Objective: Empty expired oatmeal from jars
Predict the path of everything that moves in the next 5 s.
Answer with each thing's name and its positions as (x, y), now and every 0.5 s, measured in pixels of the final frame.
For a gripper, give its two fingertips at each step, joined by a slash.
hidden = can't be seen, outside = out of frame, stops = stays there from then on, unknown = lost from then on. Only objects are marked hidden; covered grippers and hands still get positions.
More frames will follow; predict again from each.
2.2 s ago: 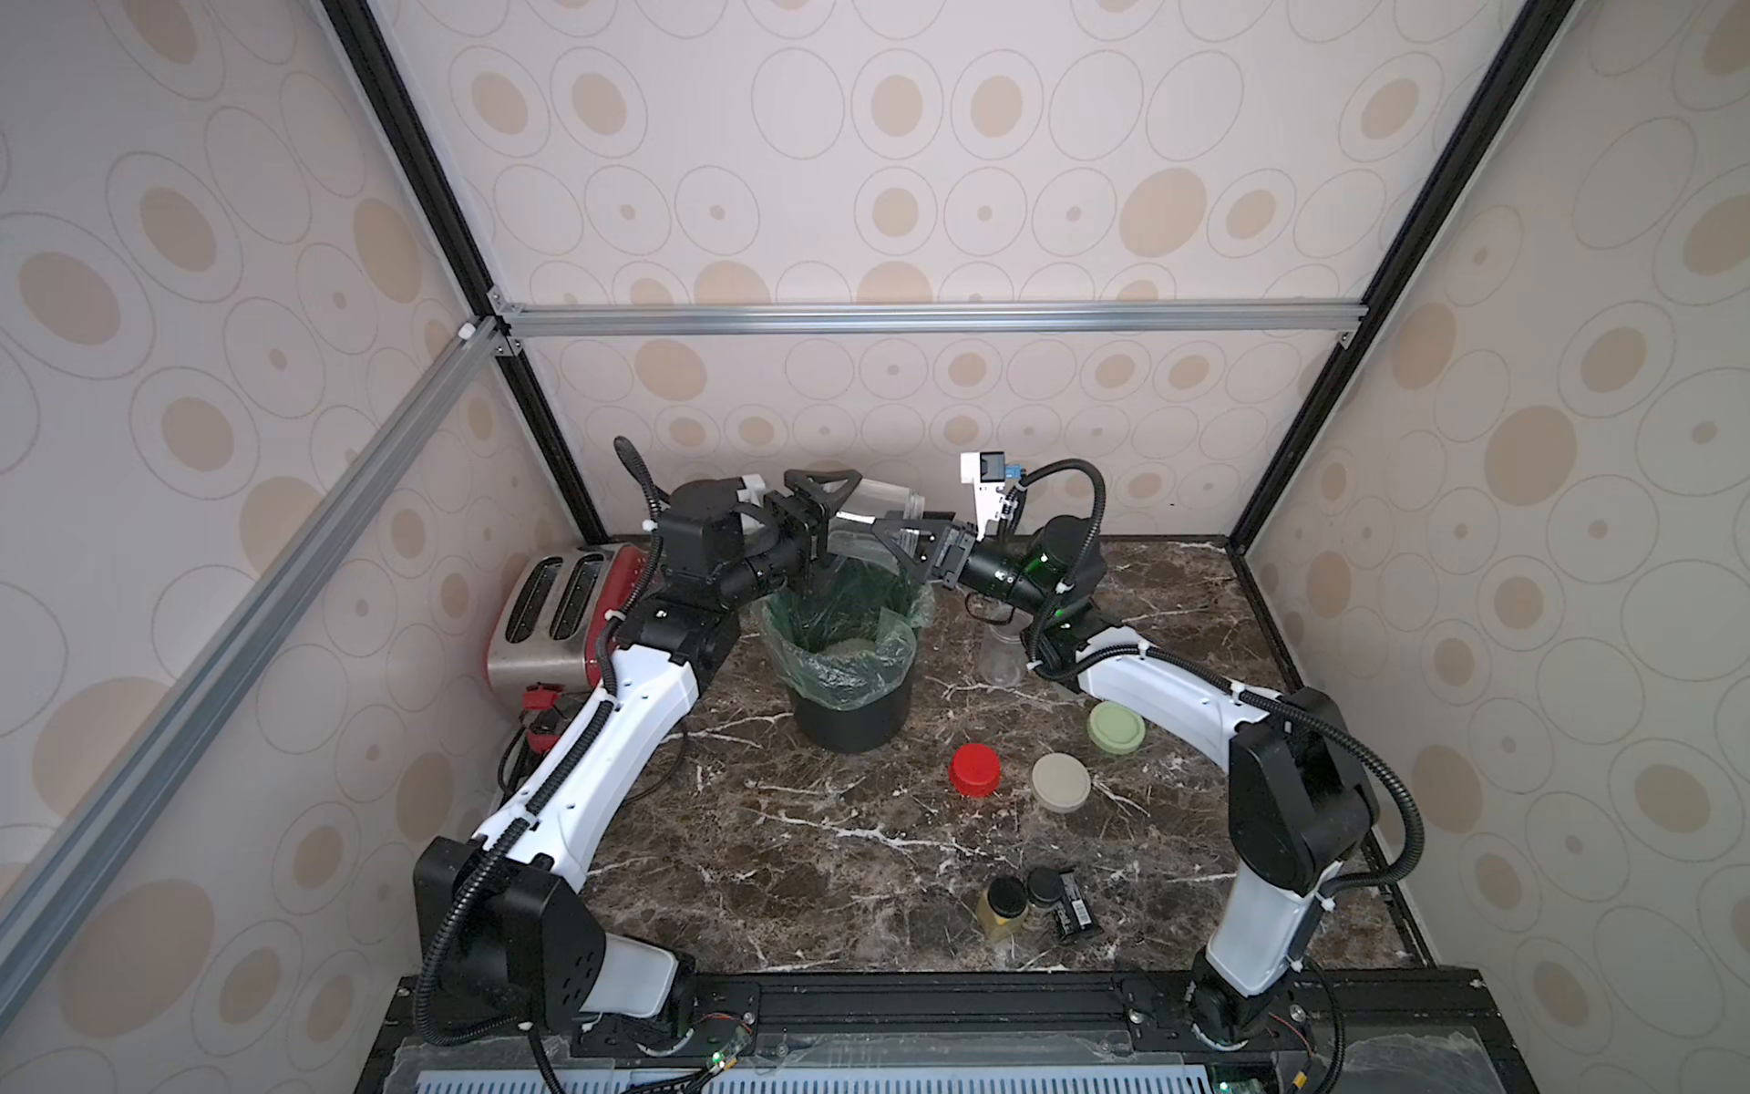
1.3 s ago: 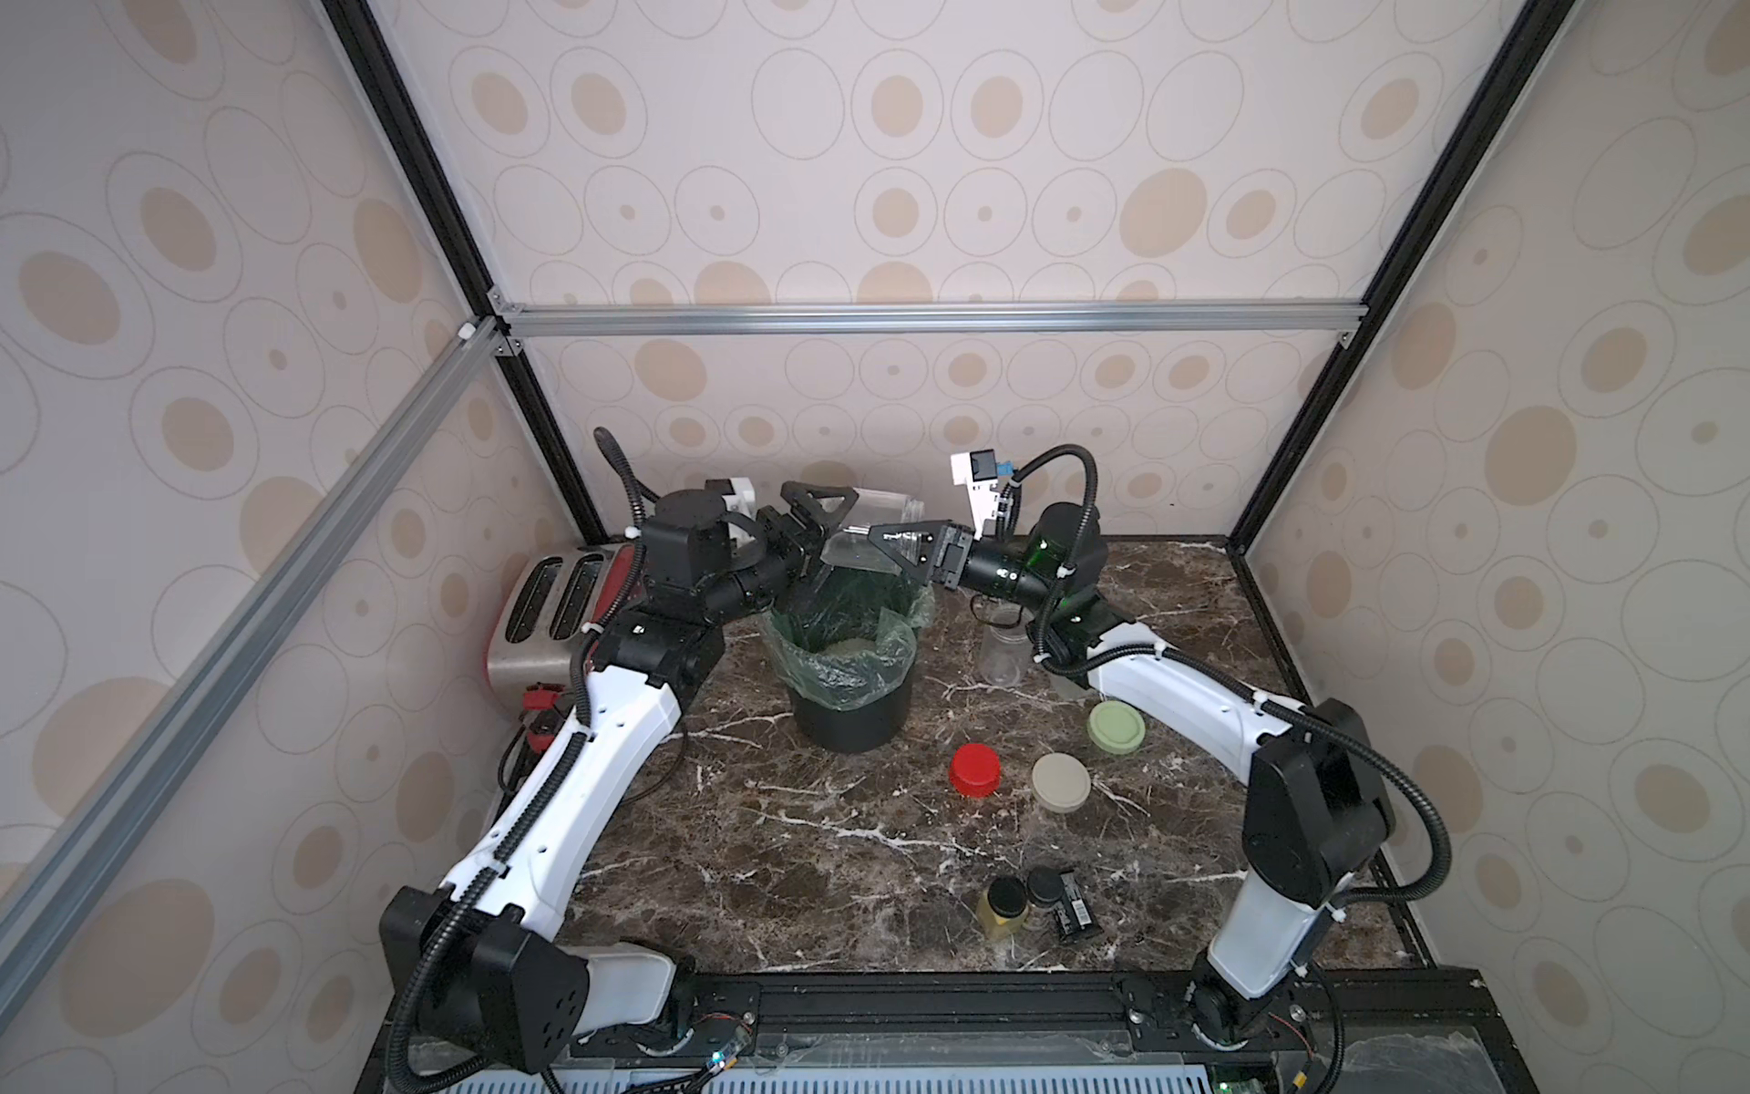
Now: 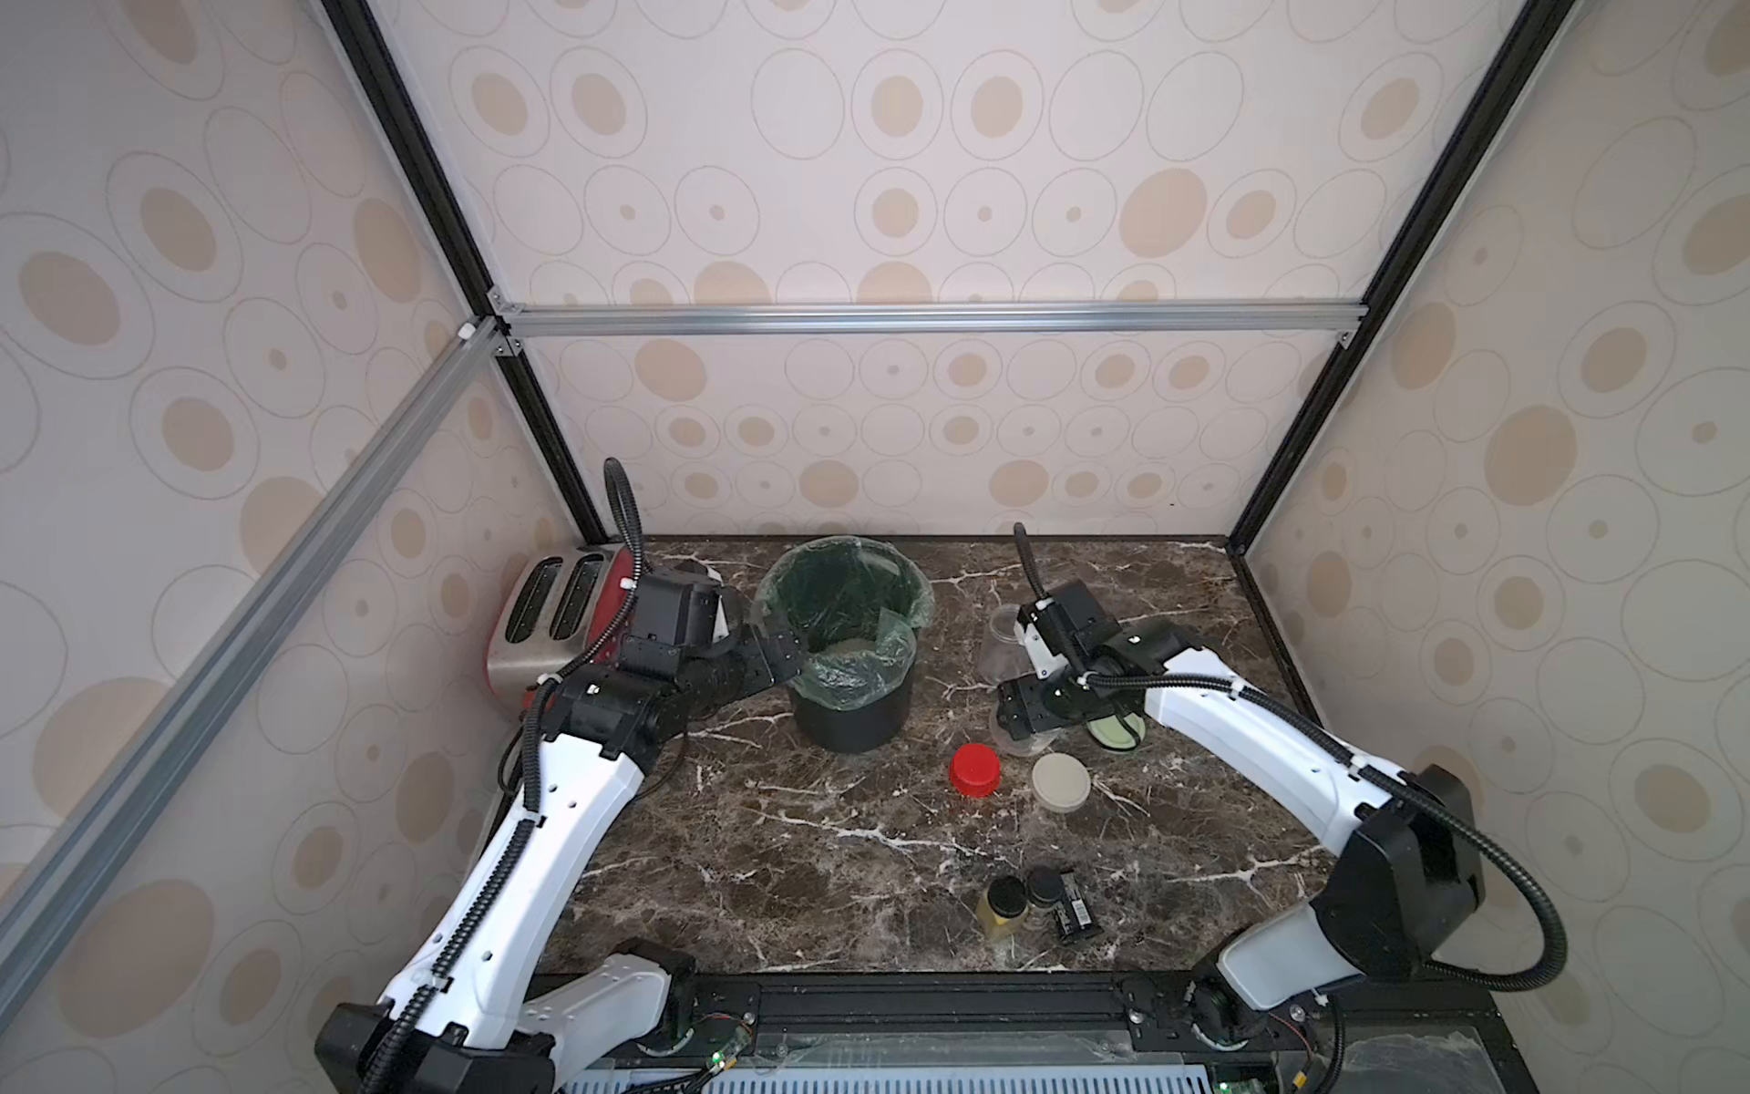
black bin with green liner: (845, 640) (845, 640) (845, 640) (846, 640) (850, 638) (860, 623) (876, 589) stops
robot's left gripper: (733, 672)/(803, 642) (743, 696)/(811, 667) (751, 690)/(818, 665) (758, 690)/(824, 667) (791, 680)/(848, 658) (822, 657)/(872, 634) (837, 610)/(887, 586) (766, 626)/(832, 614) (665, 669)/(741, 662) (671, 649)/(743, 649) (683, 636)/(752, 645)
robot's right gripper: (1000, 715)/(1055, 702) (1002, 720)/(1055, 708) (1002, 723)/(1055, 710) (1002, 715)/(1063, 698) (930, 688)/(963, 668) (868, 670)/(888, 659) (891, 620)/(913, 611) (964, 615)/(995, 596) (1097, 661)/(1140, 655) (1143, 644)/(1190, 647) (1140, 662)/(1188, 664)

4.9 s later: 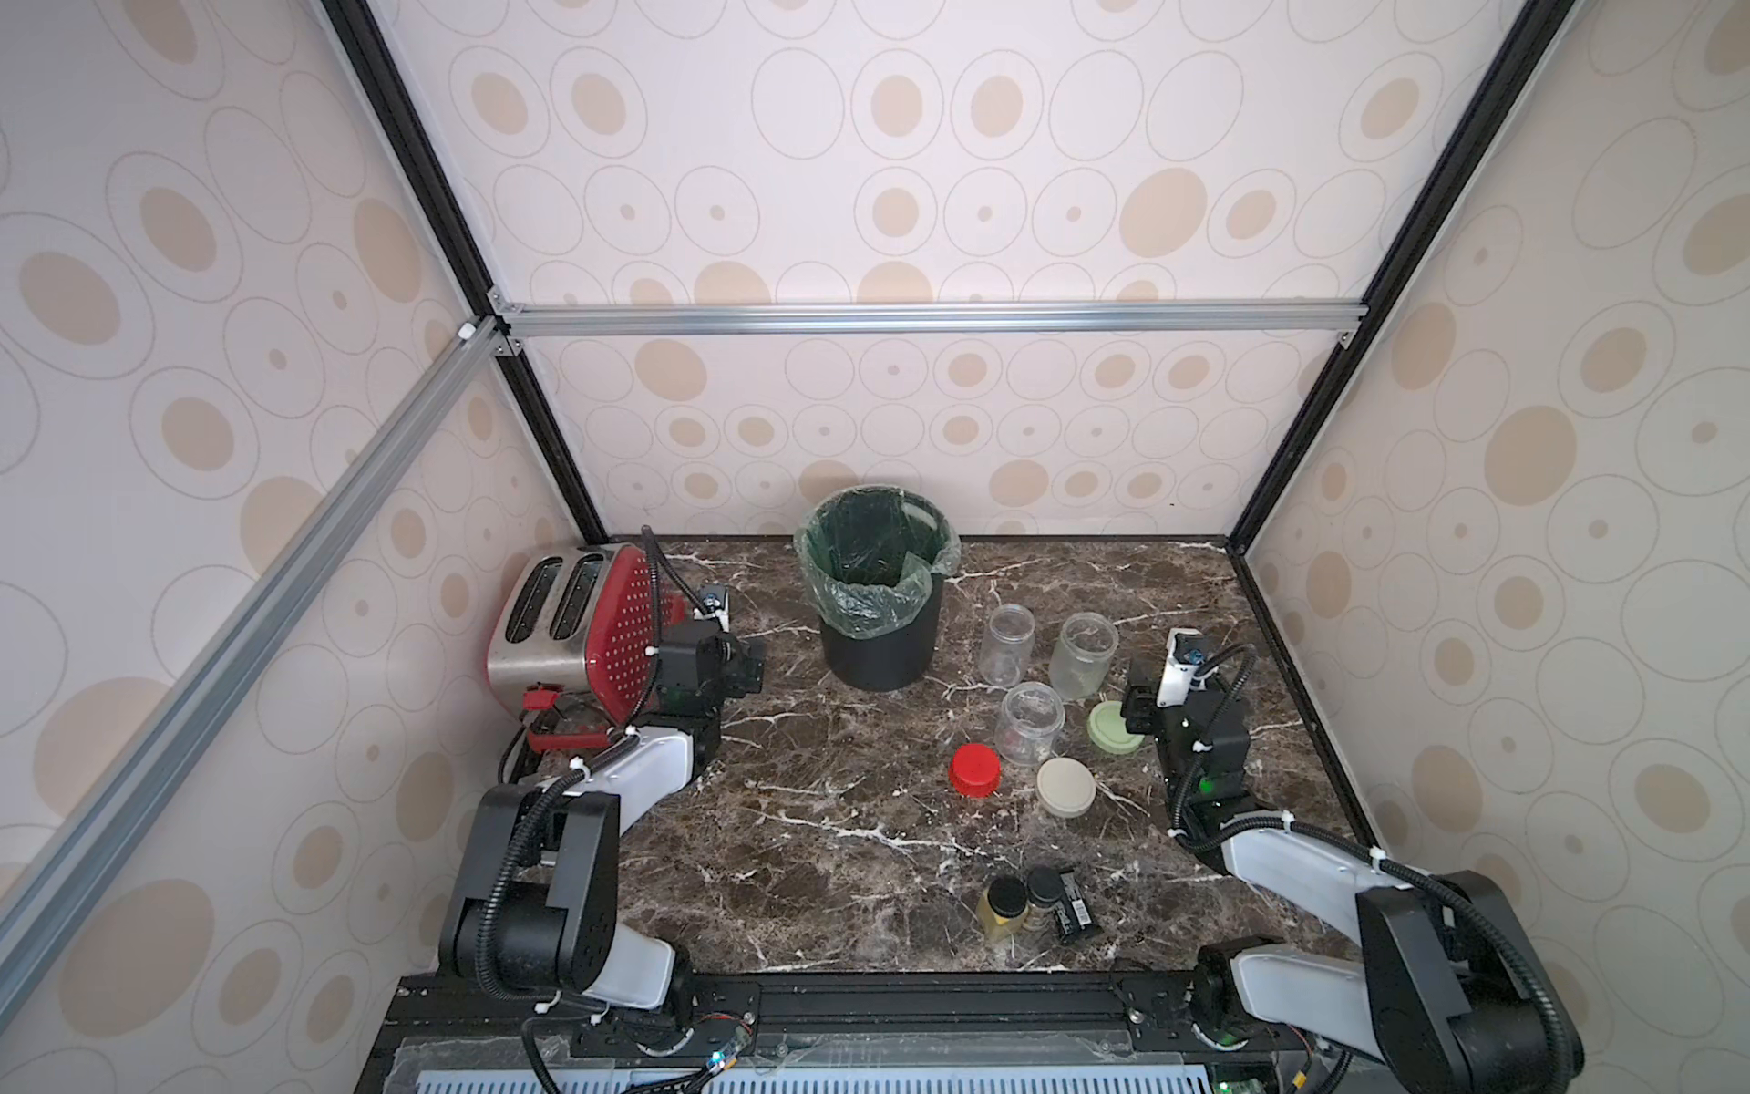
robot's left gripper: (678, 637)/(748, 643) (687, 640)/(754, 655) (671, 684)/(739, 691) (652, 691)/(721, 688) stops
robot's right gripper: (1141, 659)/(1189, 661) (1154, 660)/(1203, 664) (1146, 674)/(1194, 676) (1156, 691)/(1202, 698) (1142, 678)/(1210, 688) stops

